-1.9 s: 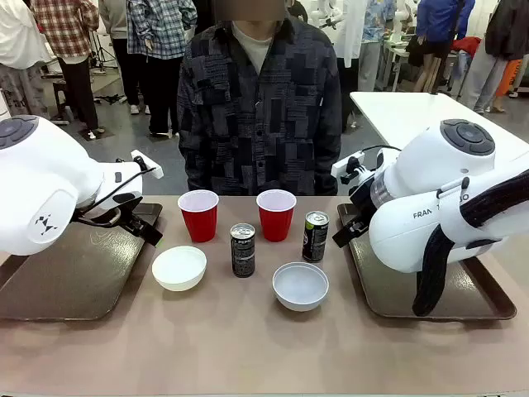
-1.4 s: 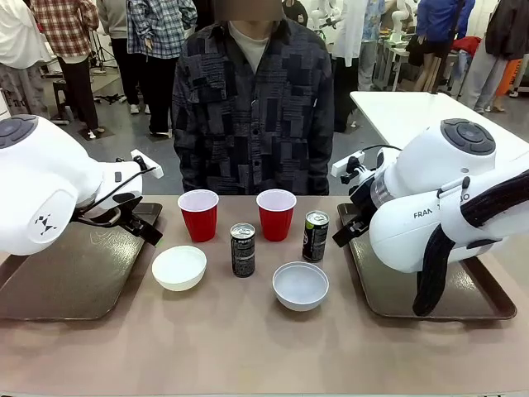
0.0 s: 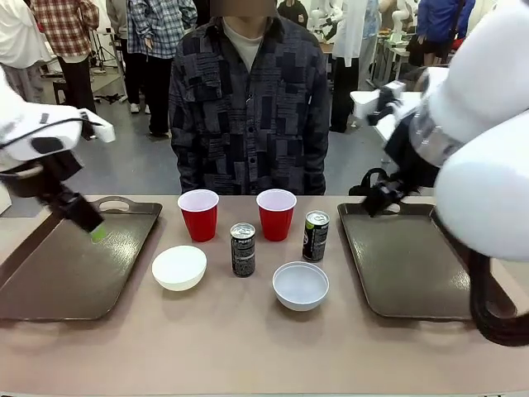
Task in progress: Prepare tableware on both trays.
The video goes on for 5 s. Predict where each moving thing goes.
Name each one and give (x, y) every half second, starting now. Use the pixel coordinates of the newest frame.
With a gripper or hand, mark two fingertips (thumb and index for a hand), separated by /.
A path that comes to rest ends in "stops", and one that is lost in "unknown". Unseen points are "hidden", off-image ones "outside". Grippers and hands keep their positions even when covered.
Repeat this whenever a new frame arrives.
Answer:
red plastic cup: (199, 215) (199, 215) (199, 215) (199, 215) (199, 215) (199, 215) (199, 215) (199, 215) (213, 171) (223, 108) (191, 124)
hand on the left: outside outside outside outside outside (191, 174)/(179, 189) (205, 189)/(177, 204) (211, 201)/(182, 214) (230, 176)/(207, 189) (245, 124)/(231, 133) (208, 130)/(199, 146)
robot's left gripper: (100, 236)/(69, 215) (86, 242)/(53, 222) (62, 186)/(38, 201) (6, 167)/outside (2, 171)/outside outside stops
robot's right gripper: (413, 190)/(372, 214) (439, 197)/(393, 219) (478, 173)/(453, 156) (512, 187)/(514, 141) (465, 227)/(454, 187) (477, 227)/(462, 189) (475, 229)/(459, 191) (460, 193)/(424, 163) (405, 205)/(357, 194) (376, 230)/(330, 223) (373, 236)/(327, 231)

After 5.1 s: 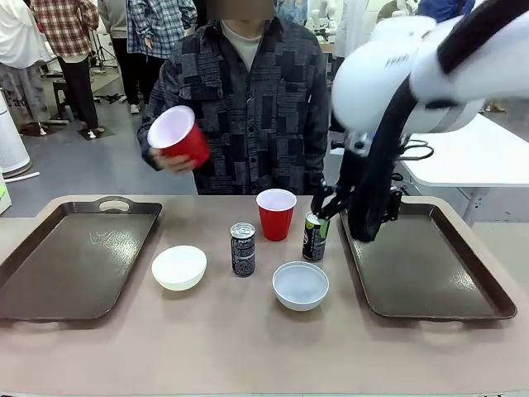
red plastic cup: (179, 137) (80, 215) (75, 222) stops
pale blue bowl: (300, 286) (300, 286) (300, 286) (300, 286) (299, 280) (300, 278) (325, 246) (414, 246) (446, 244) (437, 243) (432, 258)
black and lime Pepsi can: (315, 237) (315, 237) (315, 237) (315, 237) (315, 237) (315, 237) (315, 237) (315, 237) (314, 235) (327, 228) (377, 213)
hand on the left: (195, 139)/(187, 158) (105, 209)/(67, 216) (98, 205)/(69, 195) outside outside outside outside outside outside outside outside
hand on the right: outside outside outside outside outside outside (305, 192)/(312, 199) (314, 194)/(325, 202) (300, 229)/(321, 238) (313, 229)/(328, 236) (360, 215)/(382, 219)
robot's right gripper: (369, 240)/(323, 238) (344, 261)/(303, 261) (337, 273)/(306, 273) (331, 282)/(320, 282) (324, 280)/(322, 281) (326, 276)/(324, 276) (352, 244)/(350, 244) (440, 242)/(438, 242) (477, 244)/(475, 244) (461, 237)/(459, 237) (460, 256)/(458, 256)

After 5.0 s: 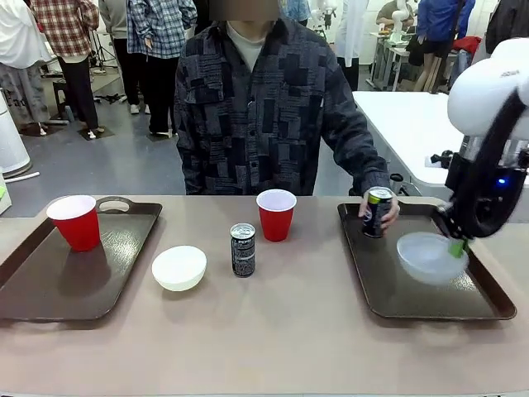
pale blue bowl: (432, 258) (433, 255) (433, 251) (431, 250) (419, 261) (417, 270) stops
black and lime Pepsi can: (377, 213) (385, 217) (392, 221) (398, 225) stops
hand on the left: outside outside outside outside outside outside outside outside (193, 179)/(192, 188) (205, 194)/(201, 205) (244, 219)/(230, 242)
robot's left gripper: (0, 197)/outside (0, 197)/outside (0, 197)/outside (0, 197)/outside (0, 197)/outside (0, 197)/outside (0, 197)/outside (0, 197)/outside (0, 197)/outside (0, 197)/outside (55, 159)/(19, 176)
robot's right gripper: (460, 256)/(458, 256) (513, 283)/(511, 284) (493, 271)/(491, 271) (452, 249)/(450, 249) (440, 262)/(438, 262) (451, 265)/(431, 266) (458, 258)/(431, 259) (507, 238)/(459, 239) (513, 231)/(463, 231) (511, 231)/(462, 232) (526, 211)/(480, 190)

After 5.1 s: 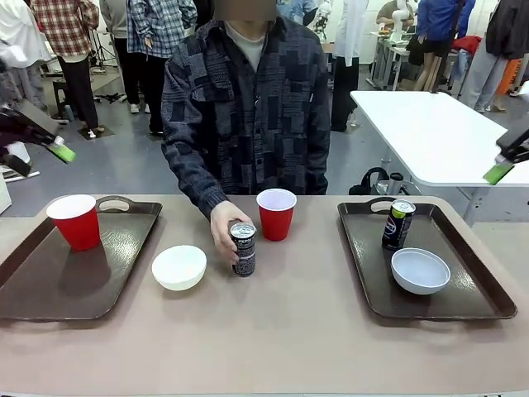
black Pepsi can: (243, 250) (243, 250) (238, 241) (199, 220) (142, 213) (120, 224) (120, 224) (120, 224) hidden hidden hidden
hand on the left: (252, 224)/(236, 249) (257, 238)/(242, 255) (255, 239)/(242, 250) (217, 219)/(202, 227) (160, 212)/(138, 218) (134, 227)/(109, 229) (180, 167)/(178, 177) outside outside outside outside
robot's left gripper: (72, 163)/(34, 175) (135, 214)/(95, 208) (161, 230)/(124, 222) (150, 235)/(112, 229) (87, 260)/(46, 248) (89, 259)/(48, 249) (94, 259)/(53, 248) (142, 264)/(105, 246) (158, 266)/(122, 254) (165, 267)/(128, 259) (164, 271)/(127, 262)
robot's right gripper: outside/(494, 183) outside outside stops

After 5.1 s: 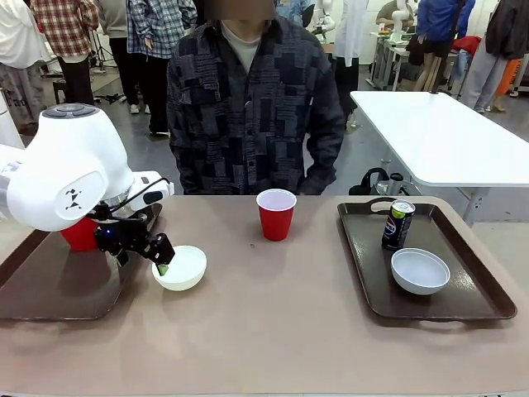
red plastic cup: (276, 214) (276, 214) (274, 211) (263, 190) (243, 101) (246, 78) (309, 143) (361, 195) (369, 206) stops
white bowl: (179, 268) (179, 268) (179, 268) (177, 270) (158, 263) (140, 257) (105, 248) (74, 241) (74, 249) (84, 262) (83, 270)
hand on the right: outside (291, 197)/(304, 210) (266, 207)/(293, 221) (249, 190)/(270, 202) (252, 105)/(234, 118) (267, 84)/(237, 95) (308, 143)/(315, 154) (344, 191)/(375, 200) (363, 185)/(386, 185) outside outside
robot's left gripper: (163, 274)/(129, 266) (171, 268)/(149, 263) (162, 268)/(157, 267) (160, 266)/(159, 266) (141, 258)/(139, 257) (113, 250)/(111, 250) (96, 245)/(94, 245) (40, 237)/(38, 237) (51, 244)/(49, 244) (63, 261)/(61, 260) (72, 263)/(59, 262)

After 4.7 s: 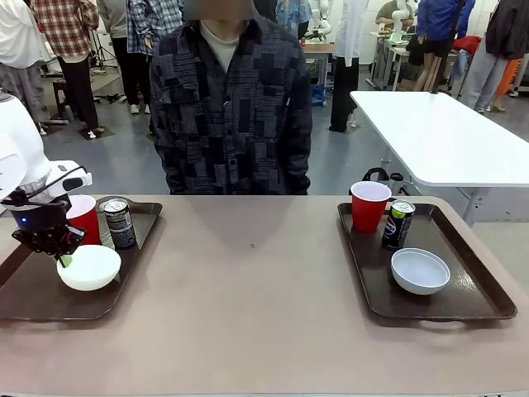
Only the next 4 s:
white bowl: (88, 267) (80, 271) stops
robot's left gripper: (79, 263)/(50, 260) (76, 263)/(54, 261) (90, 259)/(49, 259) (87, 254)/(41, 251) (86, 256)/(40, 252) (91, 250)/(48, 251) (66, 194)/(42, 215) (7, 176)/outside (11, 175)/outside

